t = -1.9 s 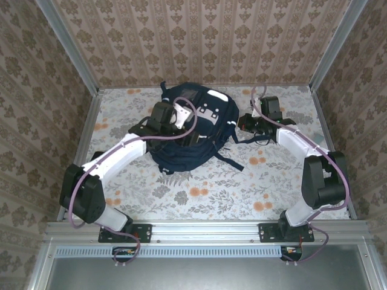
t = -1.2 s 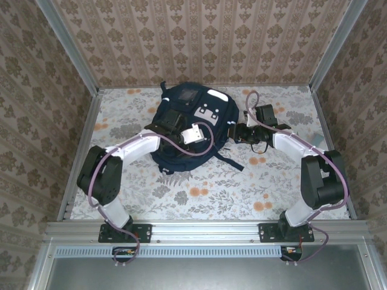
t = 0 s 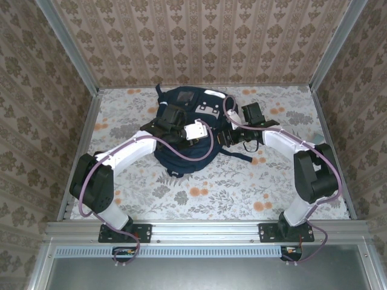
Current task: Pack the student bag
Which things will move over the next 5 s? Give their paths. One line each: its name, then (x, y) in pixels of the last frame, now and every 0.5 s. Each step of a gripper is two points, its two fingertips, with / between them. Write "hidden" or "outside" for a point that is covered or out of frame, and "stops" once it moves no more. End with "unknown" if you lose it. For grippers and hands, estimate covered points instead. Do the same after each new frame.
navy backpack: (194, 129) (195, 129) (195, 129) (199, 129) (204, 129) (210, 128) (212, 127) (214, 127) (214, 127) (212, 128) (211, 129)
left gripper: (193, 143)/(194, 140) (195, 142)/(196, 138) (198, 140)/(199, 137) (200, 135)/(200, 132) (201, 136)/(201, 132) (200, 143)/(201, 140) (201, 141)/(201, 138) (201, 139)/(202, 136) (200, 138)/(201, 135) stops
right gripper: (218, 136)/(220, 144) (218, 138)/(220, 145) (217, 140)/(220, 147) (222, 140)/(223, 147) (229, 137)/(229, 145) (236, 134)/(235, 141) (230, 137)/(230, 145) (225, 141)/(225, 149) (225, 138)/(227, 147) (226, 132)/(230, 143) (226, 128)/(232, 139)

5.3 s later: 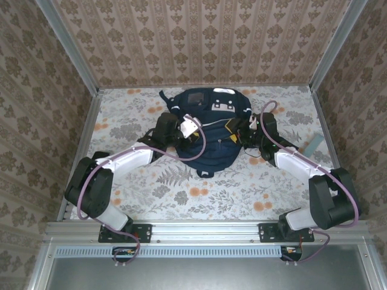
navy backpack: (209, 128) (208, 127) (204, 127) (206, 127) (207, 128) (207, 128) (205, 129) (205, 129) (203, 128) (198, 126) (187, 124)
left gripper: (198, 138)/(198, 134) (201, 142)/(203, 130) (209, 159)/(210, 146) (199, 154)/(200, 144) (190, 149)/(191, 143) (184, 146)/(185, 143) (194, 152)/(195, 149) (195, 153)/(196, 150) (186, 149)/(186, 146) (171, 143)/(171, 139) (151, 144)/(150, 135)
right gripper: (226, 126)/(231, 137) (218, 129)/(226, 140) (214, 130)/(221, 140) (218, 132)/(224, 142) (222, 134)/(228, 143) (225, 134)/(231, 143) (217, 131)/(223, 142) (211, 137)/(216, 148) (207, 137)/(213, 146) (200, 134)/(208, 143) (199, 132)/(209, 142)

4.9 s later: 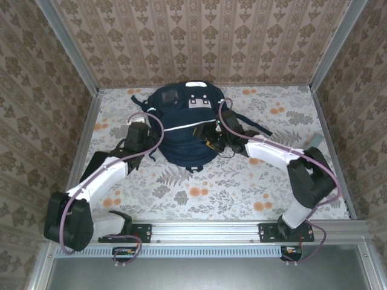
flat black case: (97, 165) hidden (99, 165) (107, 161) (125, 154) (130, 151) (137, 150) (136, 149) (135, 149) (144, 144) (160, 136)
left gripper: (156, 143)/(155, 136) (133, 146)/(129, 134) (106, 162)/(111, 153) (117, 157)/(122, 149) (137, 149)/(141, 141) (137, 145)/(132, 133) (149, 148)/(145, 137) (147, 143)/(142, 132) (143, 139)/(137, 129) (146, 139)/(144, 129) (154, 138)/(160, 127)
right gripper: (193, 134)/(207, 144) (219, 125)/(216, 136) (216, 127)/(213, 138) (216, 127)/(213, 138) (216, 127)/(213, 138) (213, 130)/(210, 140) (211, 132)/(208, 142) (208, 133)/(206, 143) (207, 134)/(205, 144) (192, 137)/(191, 147) (170, 142)/(168, 152)

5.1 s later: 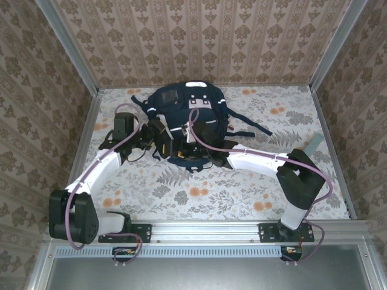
navy backpack: (187, 124) (187, 124) (187, 124) (187, 124) (187, 123) (185, 124) (186, 129) (189, 131) (191, 132) stops
flat black case: (163, 135) (172, 129) (215, 120) (237, 123) (238, 125) (231, 128) (223, 132) hidden hidden hidden hidden
left gripper: (156, 138)/(163, 127) (157, 140)/(168, 124) (179, 140)/(184, 128) (198, 144)/(203, 135) (198, 142)/(203, 135) (193, 131)/(197, 128) (192, 126)/(195, 122) (198, 130)/(201, 126) (201, 131)/(204, 127) (203, 130)/(207, 127) (207, 128)/(210, 125)
right gripper: (165, 143)/(163, 153) (174, 141)/(172, 149) (215, 130)/(212, 139) (236, 132)/(233, 140) (237, 134)/(234, 142) (232, 137)/(228, 145) (221, 138)/(221, 146) (211, 133)/(218, 142) (210, 129)/(220, 139) (217, 128)/(223, 138) (222, 128)/(222, 136)

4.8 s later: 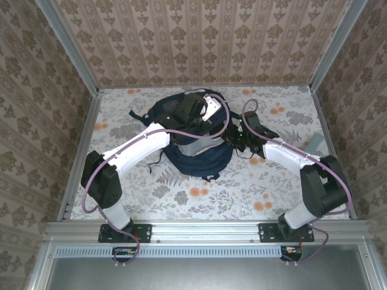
navy backpack: (192, 132) (195, 131) (196, 130) (197, 130) (197, 130) (197, 130) (205, 130) (207, 130) stops
left gripper: (206, 129)/(209, 126) (208, 127)/(211, 123) (197, 127)/(200, 117) (173, 135)/(178, 124) (164, 142)/(171, 131) (167, 141)/(174, 133) (174, 136)/(182, 128) (178, 137)/(186, 128) stops
right gripper: (222, 129)/(223, 138) (223, 126)/(222, 135) (232, 135)/(229, 145) (218, 146)/(215, 158) (201, 148)/(200, 160) (204, 144)/(202, 155) (201, 146)/(200, 155) (183, 149)/(182, 158) (176, 143)/(175, 148) (174, 139)/(172, 144) (177, 141)/(175, 145)

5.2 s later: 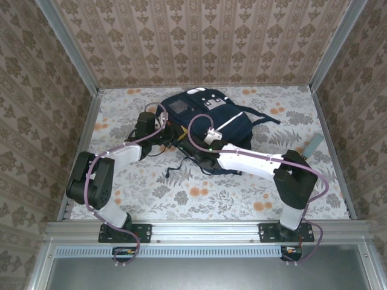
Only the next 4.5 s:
navy backpack: (208, 130) (208, 130) (205, 130) (195, 129) (190, 130) (191, 130) (191, 130) (190, 129) (186, 128) (183, 128)
left gripper: (180, 138)/(187, 130) (178, 140)/(185, 132) (171, 142)/(178, 133) (150, 140)/(158, 127) (153, 151)/(161, 138) (159, 152)/(166, 140) (161, 151)/(167, 143) (157, 152)/(164, 144) (145, 147)/(153, 135) (153, 157)/(162, 142)
right gripper: (179, 142)/(177, 146) (190, 144)/(187, 148) (203, 145)/(201, 151) (185, 151)/(185, 160) (172, 147)/(172, 156) (171, 148)/(172, 157) (173, 149)/(174, 158) (202, 150)/(203, 158) (195, 152)/(195, 160) (180, 151)/(182, 160)

